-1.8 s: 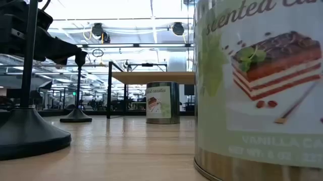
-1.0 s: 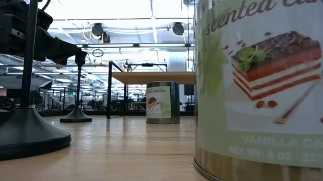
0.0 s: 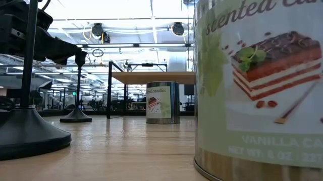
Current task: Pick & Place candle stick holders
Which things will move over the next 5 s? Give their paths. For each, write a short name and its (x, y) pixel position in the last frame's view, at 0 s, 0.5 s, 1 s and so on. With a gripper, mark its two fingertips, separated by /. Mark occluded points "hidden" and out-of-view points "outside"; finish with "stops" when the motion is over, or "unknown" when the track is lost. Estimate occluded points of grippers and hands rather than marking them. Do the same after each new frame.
robot's left gripper: (81, 50)/(76, 48) (81, 50)/(76, 48) (81, 50)/(76, 48) (81, 50)/(76, 48) (81, 50)/(76, 48) (81, 50)/(76, 48) (81, 50)/(76, 48) (81, 50)/(76, 48) (81, 50)/(76, 48) (81, 48)/(76, 46) (88, 43)/(86, 41)
robot's right gripper: (268, 39)/(261, 43) (268, 39)/(261, 43) (268, 39)/(261, 43) (268, 39)/(261, 43) (268, 39)/(261, 43) (268, 39)/(261, 43) (268, 39)/(261, 43) (268, 39)/(261, 43) (268, 39)/(261, 43) (266, 23)/(259, 28) (246, 43)/(246, 44)

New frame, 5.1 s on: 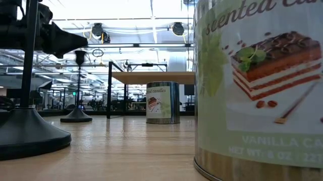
black candlestick holder: (78, 88) (78, 88) (78, 88) (78, 88) (81, 84) (97, 65) (111, 63) (124, 60) (135, 58) stops
robot's left gripper: (88, 41)/(87, 39) (87, 29)/(86, 25) (91, 49)/(87, 44) (91, 72)/(86, 70) (91, 78)/(90, 77) (109, 39)/(109, 38) (142, 13)/(142, 12) (145, 44)/(145, 43) (139, 53)/(141, 53) (139, 54)/(142, 52) (138, 49)/(143, 46)
robot's right gripper: (245, 42)/(245, 44) (244, 20)/(244, 23) (249, 10)/(241, 19) (250, 11)/(242, 20) (250, 20)/(242, 28) (247, 20)/(240, 27) (246, 18)/(239, 25) (243, 23)/(237, 30) (242, 28)/(235, 34) (249, 10)/(238, 19) outside/(261, 2)

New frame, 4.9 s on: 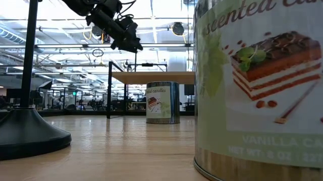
robot's left gripper: (138, 52)/(143, 49) (134, 34)/(139, 30) (128, 15)/(131, 8) (123, 17)/(126, 10) (109, 23)/(107, 15) (102, 8)/outside (102, 9)/outside (102, 9)/outside (102, 9)/outside (104, 16)/(101, 6) (98, 22)/(80, 8)
robot's right gripper: outside outside/(271, 11) outside/(271, 58) outside/(303, 59) (302, 29)/(300, 29) outside (194, 27)/(195, 28) (206, 53)/(206, 53) (209, 58)/(210, 59) (209, 57)/(214, 59) (214, 36)/(218, 39)

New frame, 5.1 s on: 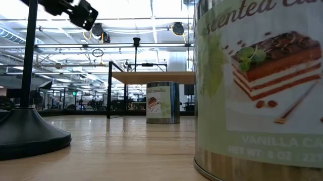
black candlestick holder: (28, 80) (28, 80) (28, 80) (28, 80) (28, 80) (28, 80) (66, 48) (172, 4) (182, 24) (176, 50) (171, 54)
robot's left gripper: (87, 15)/outside (73, 21)/(33, 5) (64, 38)/(21, 22) (69, 40)/(22, 26) (57, 16)/outside outside outside outside (185, 7)/(185, 6) (179, 38)/(180, 38) (175, 43)/(176, 43)
robot's right gripper: (214, 31)/(218, 34) (211, 20)/(214, 25) (210, 17)/(213, 22) (210, 17)/(213, 23) (210, 18)/(213, 23) (210, 17)/(212, 23) (210, 18)/(213, 23) (210, 17)/(213, 23) (210, 18)/(213, 23) (213, 27)/(215, 31) (213, 28)/(215, 32)

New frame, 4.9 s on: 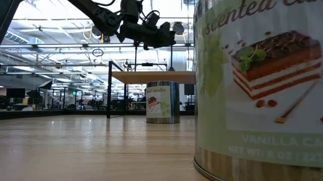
black candlestick holder: (172, 54) (169, 56) (168, 57) (168, 57) (167, 57) (166, 57) (165, 57) (164, 57) (163, 56) (164, 54) (166, 51)
robot's left gripper: (175, 42)/(176, 42) (173, 50)/(174, 50) (170, 56)/(172, 55) (171, 54)/(173, 54) (170, 55)/(172, 55) (168, 60)/(170, 60) (167, 59)/(169, 60) (164, 60)/(167, 60) (165, 60)/(168, 60) (169, 65)/(172, 64) (173, 59)/(174, 58)
robot's right gripper: (213, 28)/(215, 31) (213, 29)/(215, 32) (216, 35)/(218, 39) (216, 35)/(218, 39) (216, 35)/(218, 39) (216, 35)/(218, 39) (216, 35)/(218, 39) (216, 35)/(218, 39) (216, 35)/(218, 40) (216, 35)/(218, 40) (218, 38)/(220, 42)

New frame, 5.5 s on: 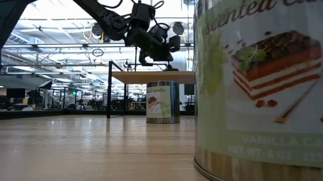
scented candle tin: (163, 103) (163, 103) (163, 103) (163, 103) (163, 103) (162, 103) (160, 98) (147, 76) (135, 57) (134, 59) (134, 60)
robot's left gripper: (173, 58)/(174, 58) (175, 64)/(176, 64) (173, 67)/(180, 66) (167, 63)/(175, 63) (164, 54)/(164, 49) (165, 84)/(163, 86) (160, 90)/(160, 90) (152, 38)/(152, 38) (140, 49)/(140, 49) (139, 51)/(139, 51) (141, 50)/(142, 50)
robot's right gripper: (217, 38)/(220, 42) (218, 38)/(220, 42) (218, 38)/(220, 42) (219, 41)/(222, 45) (223, 40)/(223, 45) (223, 38)/(223, 44) (223, 38)/(223, 44) (224, 39)/(224, 45) (224, 40)/(224, 45) (225, 40)/(224, 46) (229, 46)/(229, 52)

